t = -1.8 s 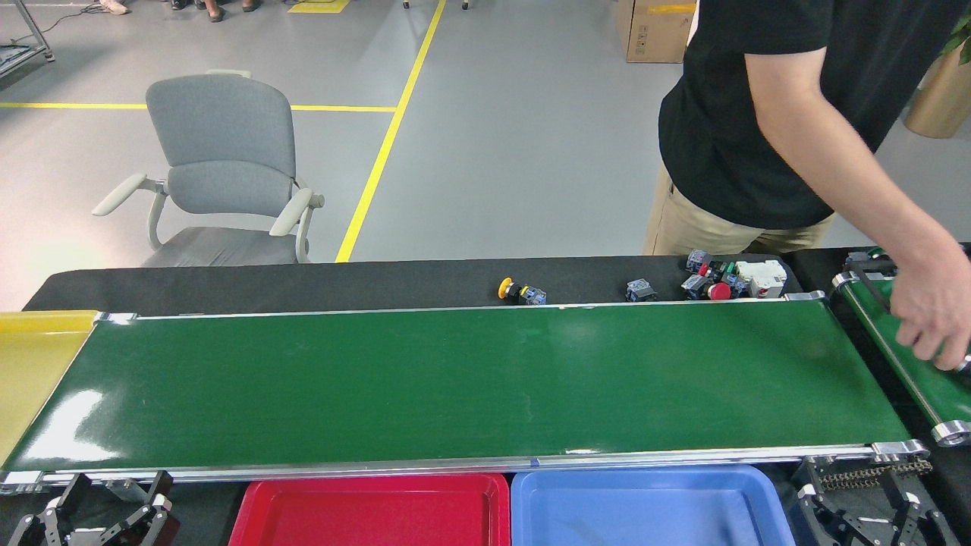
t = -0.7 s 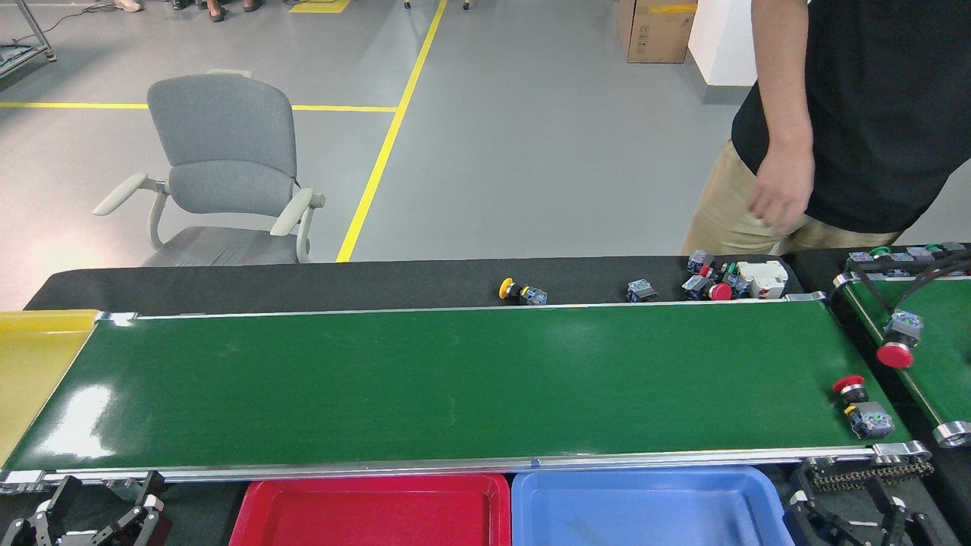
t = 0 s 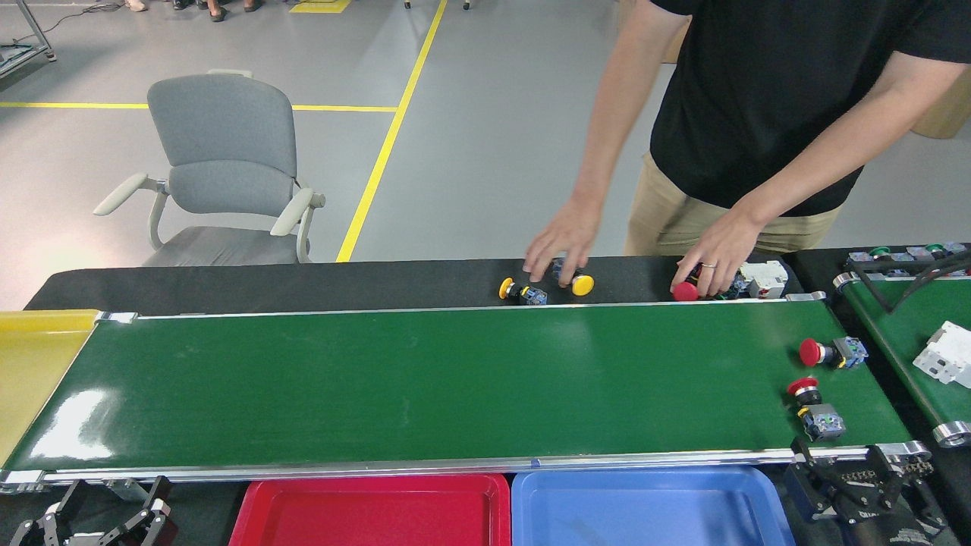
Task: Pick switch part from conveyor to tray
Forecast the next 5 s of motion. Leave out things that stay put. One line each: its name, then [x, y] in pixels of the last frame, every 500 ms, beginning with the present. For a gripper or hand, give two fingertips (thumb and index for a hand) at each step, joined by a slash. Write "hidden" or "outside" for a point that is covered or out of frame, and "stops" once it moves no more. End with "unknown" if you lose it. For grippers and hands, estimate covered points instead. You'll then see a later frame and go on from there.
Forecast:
red push button switch: [816, 409] [783, 411] [739, 410] [597, 429] hidden hidden hidden hidden hidden hidden hidden
red push button switch: [834, 353] [805, 355] [769, 355] [742, 356] [712, 358] [684, 360] [658, 361] [632, 362] [608, 364] [527, 400] [445, 508]
yellow push button switch: [522, 293] [640, 265] hidden [966, 296] [947, 302] [906, 351] [854, 415] [828, 420] [807, 426] [771, 426] [734, 426]
green push button switch: hidden hidden hidden hidden hidden hidden hidden [906, 197] hidden [960, 375] [887, 400]
white circuit breaker: [948, 355] [906, 358] [862, 375] [833, 378] [802, 381] [774, 384] [748, 386] [723, 388] [700, 387] [664, 385] [629, 384]
white circuit breaker: [762, 279] [762, 279] [759, 279] [759, 279] [761, 279] [765, 280] [769, 281] [775, 284] [790, 288] [810, 278] hidden
red push button switch: hidden hidden hidden hidden hidden hidden [961, 339] [940, 349] [861, 363] [831, 366] [798, 367]
hand on the left: [564, 282]/[534, 279] [671, 238]/[649, 258] outside [737, 215]/[718, 231] [711, 260]/[695, 275] [700, 286]/[685, 301] [721, 265]/[699, 279] [897, 183]/[888, 213] [794, 232]/[775, 256] [815, 278]/[794, 294] outside
hand on the right: [674, 287]/[702, 294] [786, 200]/[801, 217] outside [859, 205]/[859, 223] [759, 249]/[759, 267] [815, 247]/[817, 261] [965, 212]/[969, 221] [897, 170]/[912, 194] outside [926, 255]/[964, 277] [904, 265]/[941, 293]
robot's left gripper: [88, 483]/[164, 481] [91, 487]/[166, 485] [90, 487]/[166, 484] [85, 478]/[161, 474] [81, 469]/[158, 464] [90, 471]/[165, 468] [93, 471]/[167, 468] [105, 450]/[178, 448] [125, 431]/[196, 432] stops
robot's right gripper: [872, 455]/[802, 446] [820, 429]/[755, 426] [748, 419]/[741, 419] [585, 444]/[572, 456] [549, 458]/[503, 511] [791, 468]/[720, 460] [701, 390]/[638, 391] [665, 379]/[606, 379] [627, 359]/[592, 361] [549, 388]/[507, 408] [496, 435]/[442, 482]

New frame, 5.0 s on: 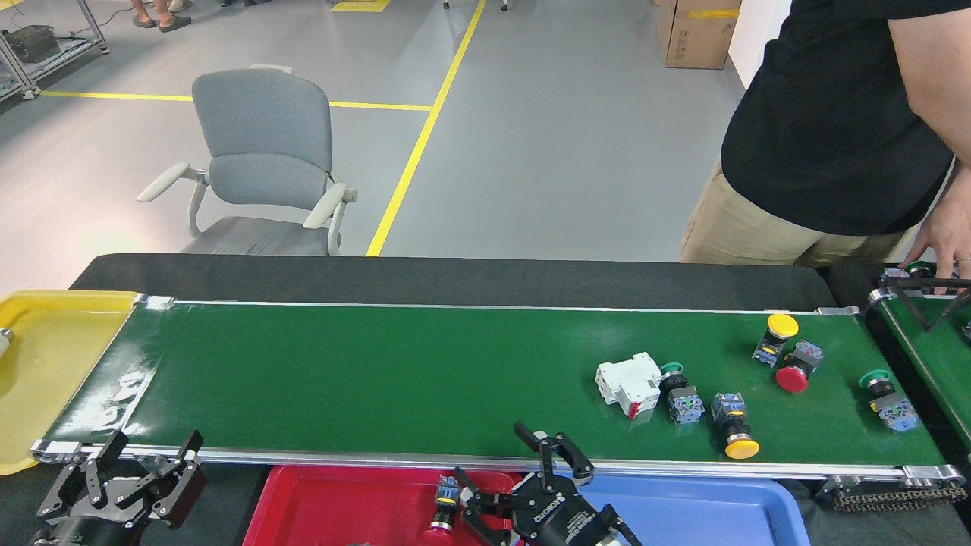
yellow push button switch: [734, 426] [704, 423] [675, 425] [631, 416] [583, 398] [455, 454] [395, 536] stops
green push button switch: [888, 400] [860, 399] [834, 402] [800, 402] [773, 403] [737, 403] [701, 402] [663, 397] [635, 399] [579, 394] [448, 453]
white circuit breaker: [630, 384] [594, 382] [567, 382] [533, 382] [506, 378] [458, 376] [425, 376] [390, 376] [364, 373] [333, 373] [314, 364]
white circuit breaker: hidden hidden hidden hidden [964, 379] [914, 395] [895, 418] [854, 413] [827, 415] [791, 414] [752, 411]
red push button switch: [798, 367] [764, 364] [738, 365] [704, 364] [679, 364] [646, 364] [613, 363] [576, 361] [552, 359] [521, 359] [485, 359]
red push button switch: hidden hidden hidden hidden hidden hidden hidden hidden [965, 369] [886, 382] [838, 379]
green push button switch: hidden hidden [962, 364] [889, 400] [866, 403] [830, 403] [794, 402] [755, 396] [727, 399] [692, 396] [654, 394]
hand on the left: outside [909, 276]/[891, 285] [926, 277]/[898, 288] [968, 243]/[928, 264] outside outside outside [926, 225]/[918, 246] [825, 236]/[809, 253] [794, 259]/[777, 267] [821, 258]/[795, 270]
hand on the right: [904, 265]/[941, 293] [913, 255]/[946, 277] [919, 259]/[961, 288] outside outside outside outside outside outside outside outside
robot's left gripper: [127, 434]/[198, 435] [128, 436]/[198, 437] [127, 436]/[197, 437] [128, 430]/[198, 431] [139, 426]/[208, 428] [138, 426]/[207, 428] [193, 425]/[257, 435] [309, 396]/[368, 422] [314, 390]/[371, 407] [303, 382]/[359, 394] [280, 374]/[334, 379]
robot's right gripper: [495, 436]/[441, 483] [734, 463]/[667, 463] [745, 456]/[675, 451] [661, 410]/[598, 415] [577, 391]/[573, 392] [479, 429]/[459, 442] [487, 432]/[427, 477] [749, 449]/[678, 443] [648, 402]/[612, 401] [585, 401]/[580, 402] [477, 471]/[416, 521]

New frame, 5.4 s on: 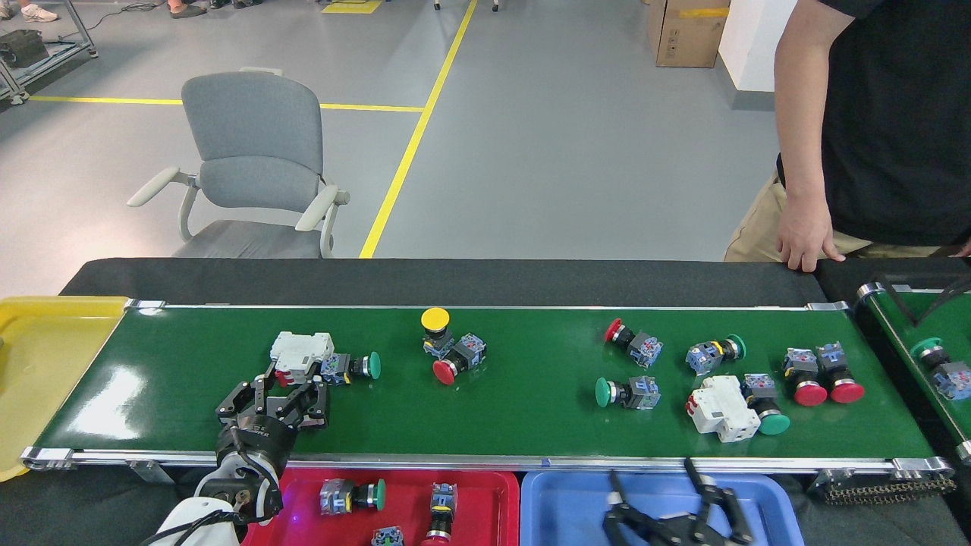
red push button switch: [442, 514] [457, 513] [465, 512] [464, 512] [461, 514] [459, 514] [457, 514] [456, 513] [454, 511] stops
yellow push button switch: [387, 540] [403, 537] [410, 536] [409, 537] [406, 538] [404, 538] [403, 538] [401, 537] stops
white circuit breaker: [300, 358] [342, 331] [490, 456] [584, 531] hidden hidden hidden hidden hidden hidden hidden
white circuit breaker: [724, 408] [712, 417] [684, 418] [708, 412] [730, 498] hidden hidden hidden hidden hidden hidden
red push button switch: [458, 358] [451, 355] [430, 352] [397, 350] [361, 351] [331, 351] [303, 349] [273, 345] [246, 342] [231, 343] [231, 346]
red push button switch: [804, 376] [798, 389] [775, 392] [742, 389] [702, 385] [668, 383] [636, 381] [600, 374] [574, 364] [556, 361] [487, 399]
green push button switch: [627, 393] [615, 397] [590, 396] [555, 395] [517, 393] [484, 392] [451, 390] [417, 386] [383, 383] [348, 383] [315, 383]
red push button switch: hidden hidden [945, 402] [914, 404] [870, 401] [836, 398] [802, 396] [765, 394] [727, 390] [689, 386] [655, 383]
hand on the left: [840, 258]/[809, 271] [875, 271]/[843, 283] [890, 276]/[857, 290] [890, 275]/[856, 290] [882, 272]/[848, 286] [878, 271]/[845, 285] [878, 271]/[844, 285] [876, 271]/[843, 284] [874, 270]/[840, 283] [867, 268]/[833, 281] [860, 265]/[828, 279]
robot's left gripper: [297, 366]/[304, 366] [336, 343]/[342, 344] [474, 471]/[479, 477] outside outside [214, 406]/[284, 412] [217, 392]/[281, 403] [238, 349]/[292, 361] [213, 342]/[267, 346] [218, 336]/[257, 338] [219, 344]/[260, 347]
robot's right gripper: [683, 460]/[614, 473] [766, 457]/[694, 451] [720, 427]/[653, 424] [665, 400]/[664, 400] [832, 484]/[770, 505] [849, 506]/[779, 500] [732, 436]/[664, 438] [656, 414]/[592, 414] [623, 372]/[564, 377] [561, 355]/[560, 355] [478, 393]/[476, 394]

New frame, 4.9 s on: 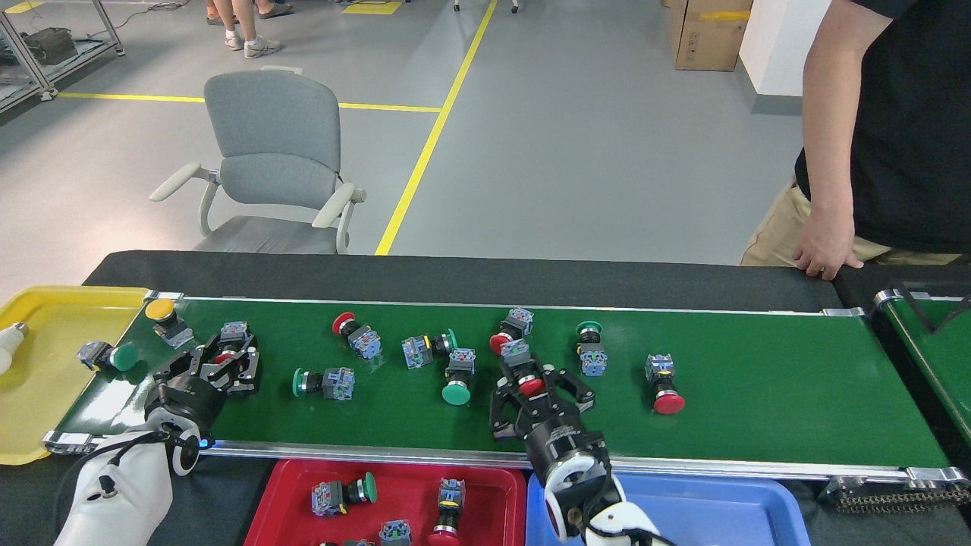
red push button switch: [448, 511] [448, 511] [450, 513] [447, 515] [443, 517] [440, 518] [428, 520] [415, 522] stops
yellow push button switch: [394, 537] [395, 537] [397, 538] [394, 541] [390, 541] [387, 541] [375, 543] [363, 544] stops
green push button switch: [343, 493] [343, 493] [338, 496] [331, 502] [326, 505] [323, 506] [310, 513] [294, 521] [289, 523] [288, 522] [296, 520]
white circuit breaker: hidden hidden hidden hidden hidden hidden [677, 543] [656, 541] stops
red push button switch: [231, 346] [234, 346] [299, 400] [373, 479] [404, 525] [401, 525] [389, 529] [376, 533] stops
red push button switch: [522, 369] [388, 490] [389, 515] [385, 519] [378, 522] [375, 522] [362, 527] [347, 533] stops
green push button switch: [323, 384] [293, 382] [300, 378] [289, 380] [249, 384] [212, 385] [160, 396] [109, 410] [86, 412] [93, 407] [176, 441]
red push button switch: [663, 384] [631, 382] [601, 382] [563, 382] [524, 382] [486, 382] [439, 385] [390, 389] [350, 393] [318, 396] [292, 396]
hand on the left: [860, 265]/[828, 279] [860, 265]/[829, 279] [862, 265]/[831, 278] [854, 261]/[823, 274] [843, 256]/[811, 270] [837, 253]/[805, 269] [813, 246]/[782, 262] [786, 237]/[756, 254] [777, 235]/[747, 251] [776, 234]/[745, 251] [786, 238]/[757, 254]
hand on the right: outside outside outside outside [952, 253]/[969, 256] [944, 250]/[965, 256] [918, 239]/[940, 248] [889, 226]/[909, 235] [879, 223]/[897, 232] [876, 222]/[895, 231] [889, 227]/[908, 236]
robot's left gripper: [221, 341]/[257, 343] [239, 343]/[247, 343] [293, 332]/[299, 334] [363, 517]/outside [247, 474]/[312, 495] [134, 464]/[208, 466] [89, 426]/[157, 433] [44, 427]/[112, 424] [61, 421]/[125, 416] [76, 411]/[132, 405] [152, 402]/[191, 407]
robot's right gripper: [521, 363]/[520, 364] [428, 437]/[368, 486] [648, 424]/[580, 433] [823, 458]/[748, 454] [834, 462]/[762, 467] [820, 468]/[751, 476] [808, 468]/[741, 480] [796, 473]/[731, 488] [792, 476]/[728, 492] [785, 482]/[723, 498] [787, 483]/[724, 498]

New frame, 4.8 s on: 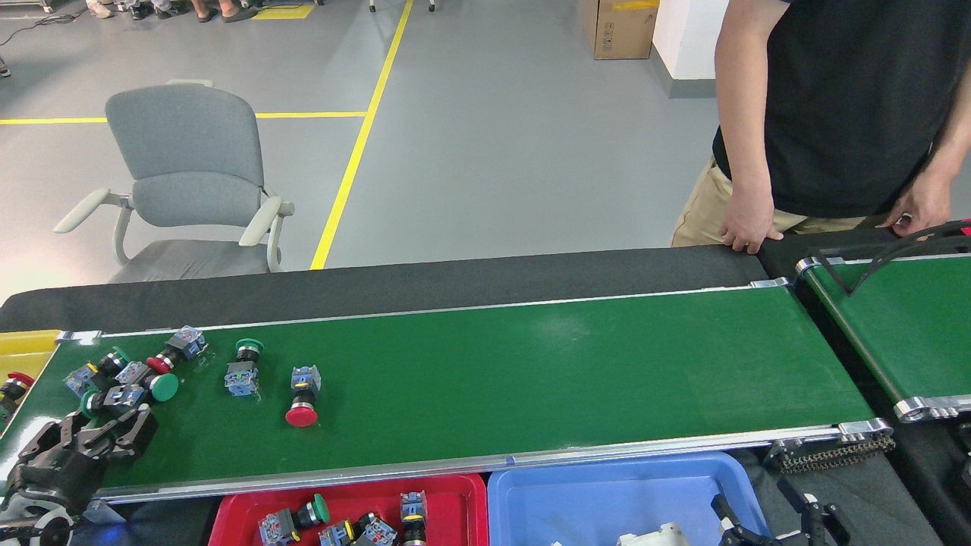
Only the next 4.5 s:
red push button switch: [414, 522] [420, 522] [426, 520] [429, 519] [428, 519] [426, 519] [438, 517] [445, 516] stops
green push button switch: [293, 520] [300, 519] [300, 518] [300, 517] [299, 517] [297, 517] [310, 511] [318, 508] stops
white circuit breaker: [654, 540] [662, 541] [663, 542] [663, 543] [662, 542] [660, 541] [683, 544] [694, 544] stops
red push button switch: [375, 532] [382, 531] [391, 533] [396, 534] [395, 534] [393, 534] [406, 531] [413, 530] stops
red push button switch: [346, 532] [352, 531] [364, 530] [370, 529] [369, 529] [367, 529] [379, 526] [386, 523] stops
green push button switch: [114, 400] [262, 496] [299, 520] [319, 532] [317, 532] [316, 532] [331, 530] [339, 527] stops
red push button switch: [303, 396] [275, 396] [246, 398] [213, 400] [178, 402] [144, 406] [233, 444] [285, 519] [303, 538] [311, 543]
hand on the left: [781, 237]/[751, 253] [794, 240]/[765, 255] [796, 241]/[766, 256] [796, 240]/[766, 256] [794, 240]/[763, 256] [791, 238]/[760, 255] [812, 246]/[782, 262] [825, 251]/[795, 266] stops
hand on the right: [881, 224]/[901, 234] [898, 231]/[916, 240] [900, 232]/[919, 241] [900, 231]/[920, 240] [896, 230]/[916, 239] [892, 229]/[912, 238] [919, 239]/[938, 248] [933, 245]/[954, 254] stops
robot's left gripper: [107, 400]/[147, 396] [233, 470]/[288, 499] [222, 479]/[284, 498] [99, 494]/[174, 491] [152, 420]/[216, 419] [142, 397]/[162, 393] [220, 414]/[230, 417] [269, 497]/[319, 538] [124, 498]/[198, 495] [103, 490]/[179, 489]
robot's right gripper: [785, 482]/[722, 498] [787, 483]/[724, 499] [788, 483]/[725, 499] [836, 473]/[763, 475] [838, 473]/[765, 474] [835, 473]/[762, 474] [835, 472]/[763, 474] [843, 472]/[770, 473] [842, 469]/[769, 469] [836, 448]/[763, 448]

